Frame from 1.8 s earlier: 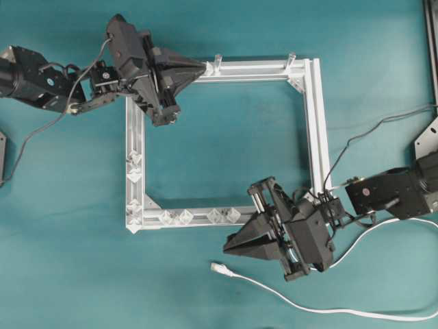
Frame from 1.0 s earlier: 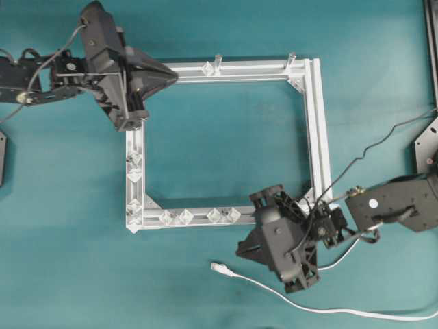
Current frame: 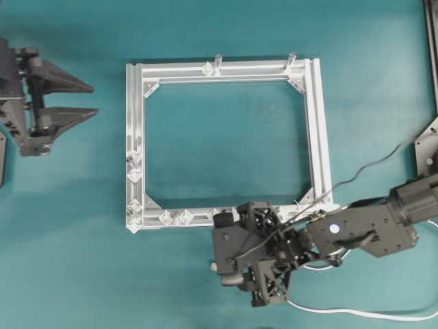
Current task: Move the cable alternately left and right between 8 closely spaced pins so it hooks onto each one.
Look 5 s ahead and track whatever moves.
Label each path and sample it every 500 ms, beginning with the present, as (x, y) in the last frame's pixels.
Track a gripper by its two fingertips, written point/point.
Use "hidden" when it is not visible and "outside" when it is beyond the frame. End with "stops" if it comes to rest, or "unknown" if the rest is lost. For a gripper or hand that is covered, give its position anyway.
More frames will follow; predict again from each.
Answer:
white cable: (349, 270) (349, 270) (351, 270) (354, 270) (357, 269) (358, 267) (359, 264) (359, 262) (358, 262) (357, 261) (356, 258)
left gripper: (94, 90)/(98, 110) (66, 98)/(70, 119) (54, 101)/(58, 123) (53, 102)/(57, 124) (51, 102)/(55, 125) (49, 102)/(53, 124) stops
right gripper: (242, 251)/(247, 276) (238, 263)/(240, 274) (247, 266)/(247, 272) (265, 263)/(265, 268) (283, 257)/(282, 262) (300, 241)/(297, 245) (317, 224)/(312, 227) (325, 214)/(319, 217) (321, 212)/(316, 215) (319, 210)/(314, 213) (315, 200)/(309, 203)

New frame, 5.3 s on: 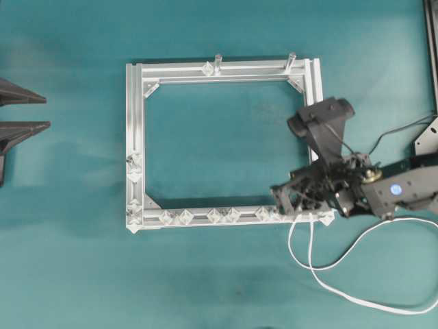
white cable: (355, 254) (353, 248) (350, 247) (349, 248) (350, 252) (350, 252) (350, 252) (350, 252) (350, 251) (348, 249) (344, 248)
right gripper: (309, 186)/(304, 189) (292, 173)/(286, 176) (267, 173)/(262, 176) (259, 181)/(253, 184) (263, 202)/(257, 204) (260, 214)/(255, 217) (260, 217)/(255, 220) (260, 218)/(255, 221) (264, 229)/(259, 231) (268, 246)/(262, 248) (255, 260)/(249, 262)

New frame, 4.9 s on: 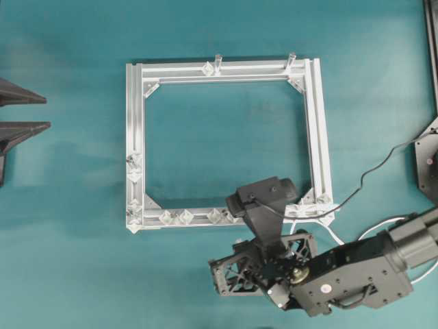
white cable: (345, 248) (341, 246) (336, 244) (334, 243) (334, 243) (334, 243) (334, 243) (333, 241) (328, 237) (322, 234) (319, 234)
right gripper: (257, 259)/(252, 261) (244, 261)/(239, 263) (224, 254)/(218, 256) (217, 239)/(212, 241) (215, 226)/(210, 228) (215, 221)/(209, 223) (215, 221)/(209, 223) (212, 209)/(207, 211) (206, 186)/(200, 188) (192, 178)/(187, 181) (184, 185)/(178, 188)

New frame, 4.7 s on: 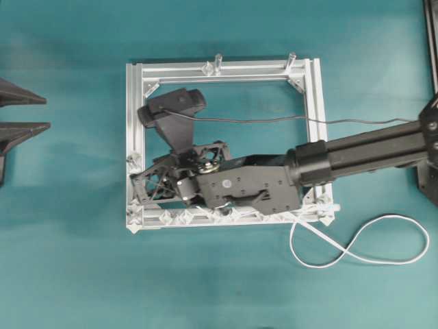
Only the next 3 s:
right gripper: (186, 177)/(181, 180) (183, 191)/(177, 193) (179, 205)/(173, 207) (175, 219)/(170, 221) (175, 219)/(170, 221) (175, 224)/(169, 227) (175, 230)/(169, 233)

